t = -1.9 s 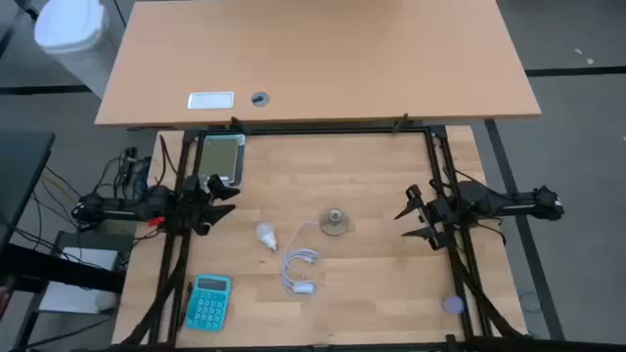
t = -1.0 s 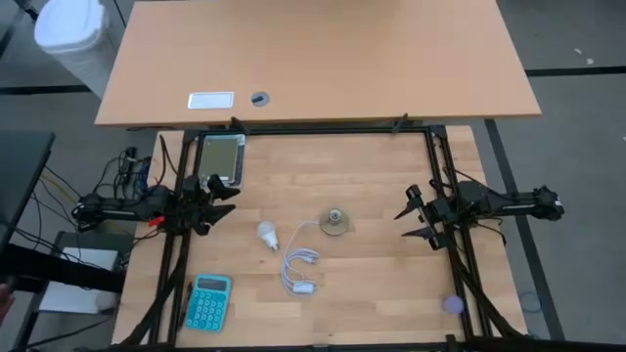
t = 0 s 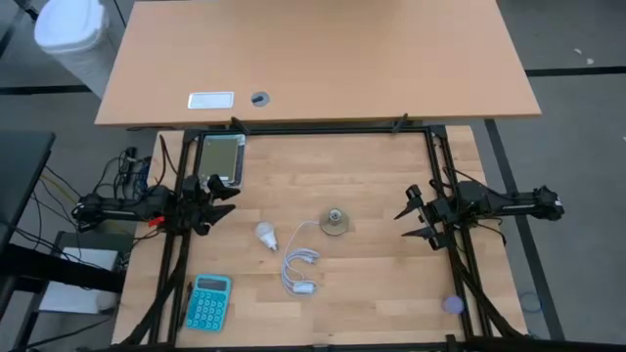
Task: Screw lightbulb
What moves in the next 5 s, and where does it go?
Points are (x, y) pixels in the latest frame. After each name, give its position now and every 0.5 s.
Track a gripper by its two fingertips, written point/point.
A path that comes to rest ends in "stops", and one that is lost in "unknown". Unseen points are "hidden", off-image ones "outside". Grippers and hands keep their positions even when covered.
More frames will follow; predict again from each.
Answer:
robot's left gripper: (240, 192)/(234, 206) (240, 192)/(234, 206) (239, 190)/(234, 204) (239, 190)/(234, 204) (243, 193)/(238, 210) (272, 222)/(267, 243) (266, 249)/(265, 266) (256, 260)/(261, 273) (258, 236)/(259, 251) (269, 226)/(263, 241) (274, 216)/(269, 232)
robot's right gripper: (401, 234)/(394, 219) (401, 234)/(394, 219) (401, 234)/(394, 219) (401, 234)/(394, 219) (403, 220)/(397, 204) (392, 214)/(386, 203) (354, 240)/(351, 226) (331, 223)/(334, 209) (331, 229)/(333, 214) (331, 230)/(333, 215) (332, 240)/(334, 225)

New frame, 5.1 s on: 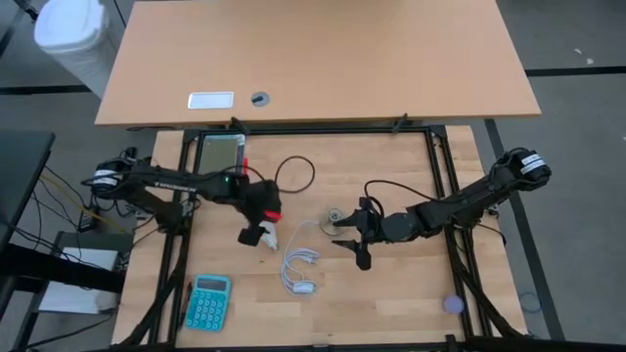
white light bulb: (267, 235) (267, 235) (273, 240) (277, 239) (282, 239) (286, 233) (290, 219) (294, 215) (299, 212) (304, 206) (312, 198)
robot's left gripper: (275, 220)/(269, 235) (268, 221)/(263, 235) (268, 222)/(264, 237) (261, 239)/(262, 253) (271, 242)/(279, 252) (277, 232)/(286, 242) (278, 221)/(285, 232) (282, 216)/(288, 227) (287, 209)/(292, 221) (291, 210)/(295, 219) (300, 190)/(304, 200)
robot's right gripper: (333, 240)/(334, 225) (332, 237)/(334, 221) (331, 231)/(333, 216) (331, 231)/(333, 216) (331, 232)/(333, 217) (331, 237)/(332, 220) (332, 237)/(333, 221) (331, 237)/(332, 221) (331, 237)/(332, 221) (332, 235)/(333, 219) (340, 220)/(342, 205)

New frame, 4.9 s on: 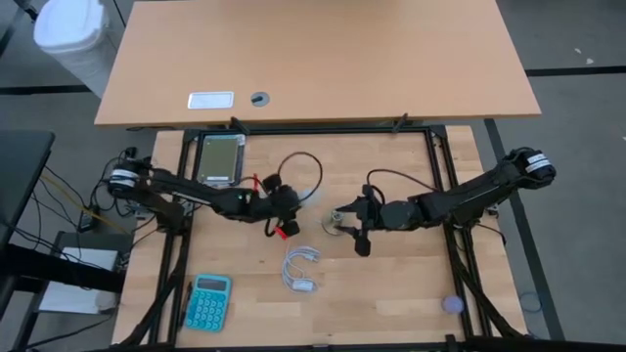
white light bulb: (309, 198) (325, 196) (336, 206) (341, 209) stops
robot's left gripper: (298, 195)/(302, 205) (319, 195)/(323, 205) (333, 208)/(336, 218) (337, 205)/(339, 215) (343, 207)/(345, 217) (342, 210)/(345, 219) (340, 209)/(343, 219) (338, 205)/(343, 219) (338, 205)/(342, 221) (335, 207)/(339, 223) (332, 209)/(336, 226)
robot's right gripper: (336, 225)/(338, 209) (350, 221)/(353, 208) (346, 225)/(350, 212) (345, 223)/(350, 210) (345, 222)/(349, 210) (345, 222)/(349, 209) (344, 220)/(349, 208) (344, 221)/(348, 208) (348, 221)/(353, 208) stops

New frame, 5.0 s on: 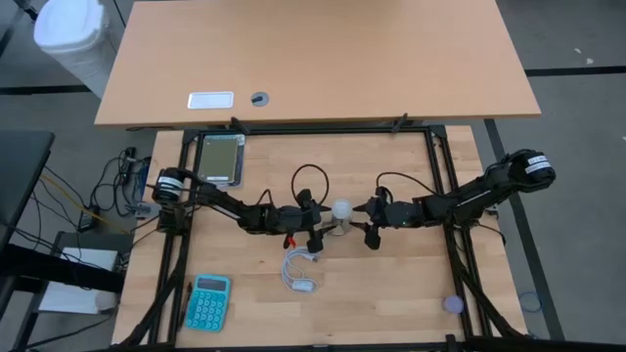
robot's left gripper: (332, 209)/(336, 226) (324, 210)/(328, 226) (323, 208)/(328, 223) (323, 209)/(328, 225) (326, 203)/(332, 219) stops

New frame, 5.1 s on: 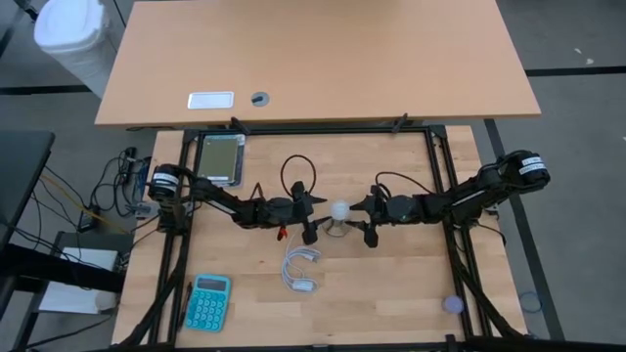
robot's right gripper: (345, 222)/(347, 209) (342, 222)/(343, 208) (344, 231)/(345, 218) (345, 225)/(347, 212) (343, 226)/(344, 213) (345, 235)/(345, 221) (346, 230)/(348, 217) (344, 228)/(344, 215) (345, 236)/(345, 223) (346, 233)/(348, 220) (345, 230)/(346, 216)

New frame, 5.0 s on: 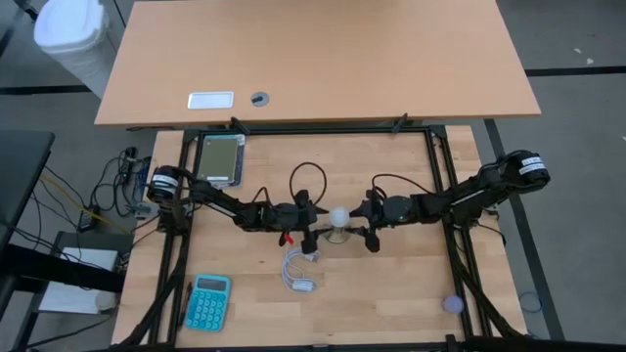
robot's left gripper: (329, 213)/(332, 230) (331, 208)/(335, 224) (326, 199)/(332, 215) (328, 211)/(332, 227) (331, 210)/(335, 226) (329, 205)/(334, 221) (327, 204)/(332, 220) (333, 212)/(336, 229) (331, 208)/(335, 224) (329, 200)/(334, 216) (331, 208)/(336, 225)
robot's right gripper: (345, 230)/(346, 216) (343, 230)/(343, 217) (347, 243)/(346, 229) (346, 233)/(347, 220) (344, 230)/(344, 216) (345, 236)/(345, 222) (348, 241)/(349, 228) (344, 231)/(345, 217) (345, 236)/(345, 223) (349, 242)/(349, 229) (354, 234)/(356, 220)

